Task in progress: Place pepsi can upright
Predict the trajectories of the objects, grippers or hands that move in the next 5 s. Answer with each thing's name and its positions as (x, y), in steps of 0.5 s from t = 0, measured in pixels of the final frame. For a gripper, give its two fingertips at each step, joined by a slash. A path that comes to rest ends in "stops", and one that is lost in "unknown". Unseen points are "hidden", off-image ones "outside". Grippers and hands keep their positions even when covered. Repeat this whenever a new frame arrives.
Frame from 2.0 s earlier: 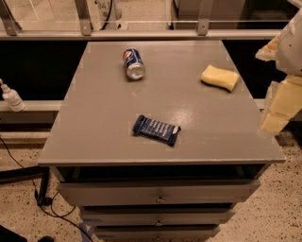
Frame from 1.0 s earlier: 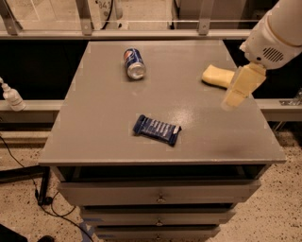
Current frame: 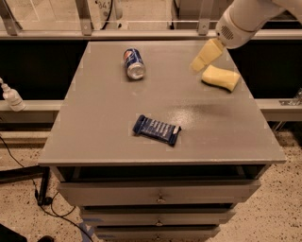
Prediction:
yellow-fingered robot gripper: (193, 70)/(222, 42) (193, 69)/(223, 41) (188, 65)/(219, 40) (175, 58)/(210, 39) (152, 50)/(194, 38) (130, 43)/(178, 38) (115, 44)/(164, 42) (114, 51)/(161, 46) (116, 58)/(162, 50) (115, 60)/(157, 52) (118, 62)/(148, 54)

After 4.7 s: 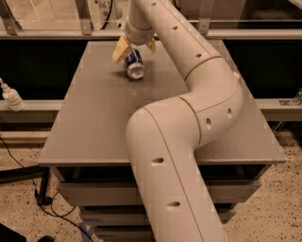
blue pepsi can: (134, 64) (134, 63) (132, 61) (138, 49) (150, 34) (158, 29) (160, 32) (160, 41) (160, 53) (169, 61) (178, 69)
yellow-fingered robot gripper: (116, 61)/(154, 52) (120, 62)/(145, 54) (119, 61)/(140, 54) (125, 48)/(147, 41) (137, 30)/(157, 26) (144, 24)/(161, 19) (145, 26)/(162, 20) (145, 34)/(161, 26) (147, 45)/(159, 37) (157, 54)/(170, 42) (167, 63)/(182, 46)

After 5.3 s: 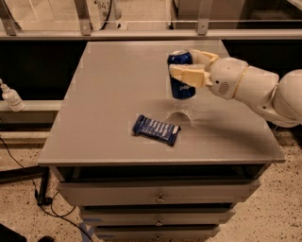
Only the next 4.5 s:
blue pepsi can: (182, 75) (183, 79) (181, 79) (185, 80) (191, 83) (196, 87) (198, 93) (205, 97) (209, 101) (211, 105)
yellow-fingered robot gripper: (170, 70)/(188, 52) (172, 75)/(190, 55) (170, 76)/(188, 56) (176, 77)/(191, 56) (182, 81)/(196, 59) (188, 86)/(201, 63) (191, 93)/(206, 70) (198, 97)/(211, 73) (203, 102)/(215, 78) (205, 106)/(218, 81)

